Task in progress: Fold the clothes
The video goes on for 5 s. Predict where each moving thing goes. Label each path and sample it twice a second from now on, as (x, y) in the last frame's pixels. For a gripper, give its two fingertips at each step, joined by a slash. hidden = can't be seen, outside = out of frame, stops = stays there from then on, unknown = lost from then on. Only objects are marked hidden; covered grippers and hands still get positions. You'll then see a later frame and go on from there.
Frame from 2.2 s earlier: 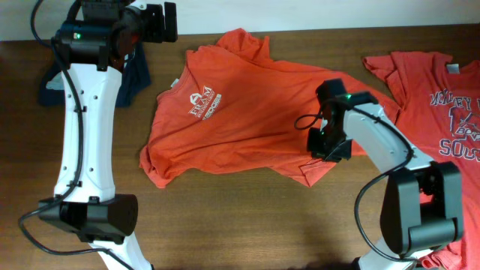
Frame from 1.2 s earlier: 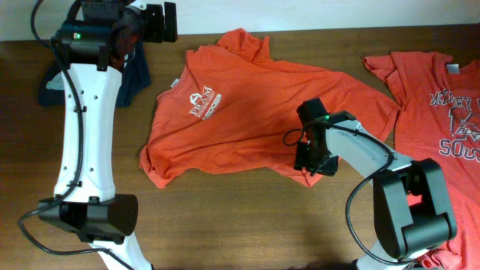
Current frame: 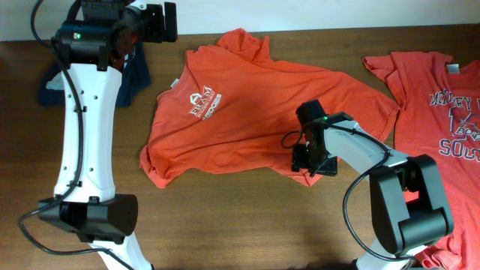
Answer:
orange T-shirt with white logo: (253, 114) (253, 114) (255, 116) (261, 121) (266, 124) (267, 124) stops
robot's left gripper: (128, 15)/(172, 17) (128, 15)/(172, 17) (128, 16)/(172, 17) (128, 15)/(172, 17) (128, 16)/(172, 17) (128, 15)/(172, 17) (126, 27)/(169, 28) (126, 110)/(145, 105) (137, 151)/(154, 145) (134, 185)/(151, 175) (151, 191)/(165, 182)
robot's right gripper: (298, 170)/(320, 173) (312, 178)/(313, 178) (326, 179)/(326, 179) (344, 202)/(344, 202) (345, 219)/(345, 219) (343, 220)/(344, 220) (360, 228)/(360, 228) (356, 218)/(356, 218) stops

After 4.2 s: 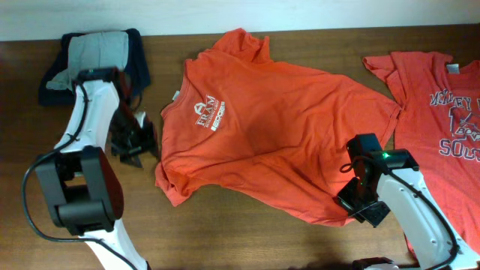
orange T-shirt with white logo: (270, 126) (270, 126) (270, 126) (269, 127) (266, 128) (265, 129) (264, 133) (260, 138) (265, 124) (269, 118) (270, 115)
robot's left gripper: (143, 169)/(159, 162) (142, 190)/(159, 180) (153, 188)/(163, 181) (148, 187)/(148, 187) (126, 163)/(126, 163) (128, 175)/(129, 175) (128, 188)/(128, 188) (129, 187)/(129, 187) (130, 145)/(130, 145) (143, 112)/(143, 112) (152, 108)/(152, 108)
robot's right gripper: (355, 216)/(356, 216) (355, 215)/(356, 215) (355, 215)/(356, 215) (355, 215)/(356, 215) (360, 218)/(360, 218) (361, 218)/(361, 218) (362, 221)/(362, 221) (368, 214)/(368, 214) (378, 197)/(378, 197) (374, 176)/(374, 176) (377, 155)/(378, 155)

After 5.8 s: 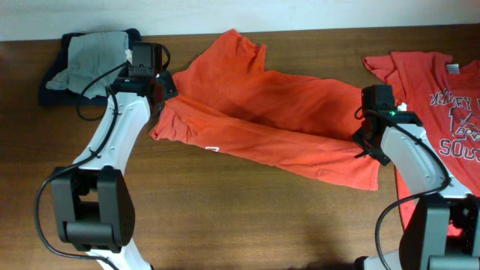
robot's left gripper: (157, 89)/(157, 89) (170, 88)/(170, 88) (154, 86)/(187, 80) (140, 110)/(170, 106) (135, 113)/(164, 109) (141, 105)/(171, 103) (144, 112)/(173, 109) (144, 112)/(173, 112) (147, 116)/(172, 116) (162, 121)/(181, 126) (162, 120)/(178, 126)
robot's right gripper: (377, 148)/(377, 148) (380, 146)/(380, 147) (371, 124)/(401, 144) (371, 154)/(396, 166) (362, 178)/(386, 195) (350, 183)/(375, 202) (359, 185)/(370, 193) (363, 188)/(367, 190) stops

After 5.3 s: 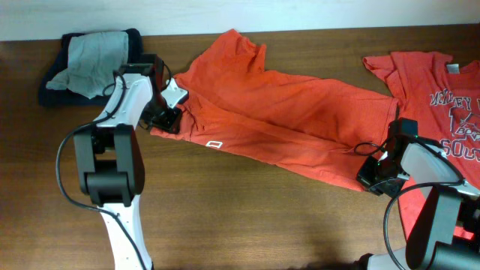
robot's left gripper: (165, 127)/(177, 132) (166, 127)/(166, 127) (157, 124)/(157, 124) (135, 103)/(155, 111) (136, 84)/(167, 87) (117, 93)/(144, 80) (138, 91)/(138, 90) (140, 92)/(144, 90) (140, 92)/(145, 90) (136, 94)/(144, 89) (135, 94)/(144, 90)
robot's right gripper: (366, 189)/(366, 189) (375, 191)/(375, 191) (377, 191)/(378, 191) (375, 184)/(391, 194) (365, 142)/(378, 147) (295, 123)/(304, 119) (290, 127)/(295, 125) (288, 149)/(290, 147) (293, 139)/(296, 138) (293, 143)/(295, 142) (293, 150)/(294, 149)

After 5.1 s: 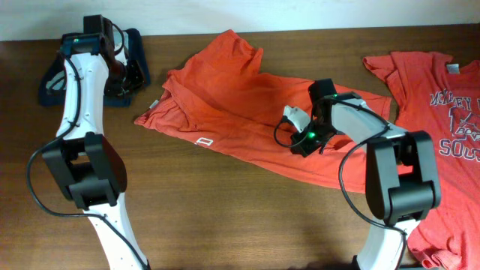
robot's left gripper: (135, 94)/(144, 90) (135, 94)/(144, 90) (125, 99)/(153, 85) stops
robot's right gripper: (292, 152)/(294, 151) (300, 122)/(302, 120) (311, 129)/(314, 128) (332, 147)/(336, 146) (340, 157)/(344, 156) (333, 155)/(336, 154) (336, 138)/(340, 138) (337, 119)/(339, 119) (272, 110)/(272, 110) (237, 121)/(237, 121) (232, 127)/(232, 127)

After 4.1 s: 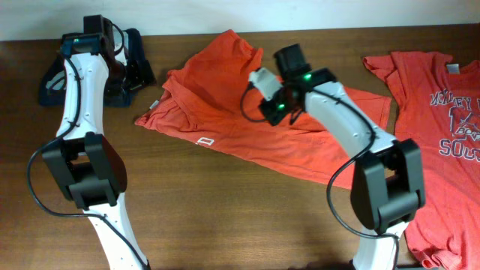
robot's right gripper: (262, 111)/(262, 111) (235, 127)/(235, 126) (231, 127)/(231, 127) (236, 120)/(236, 120) (239, 119)/(240, 118) (234, 134)/(234, 133) (234, 124)/(235, 123) (236, 128)/(236, 128) (238, 120)/(239, 120) (249, 117)/(250, 116) (250, 127)/(250, 127)

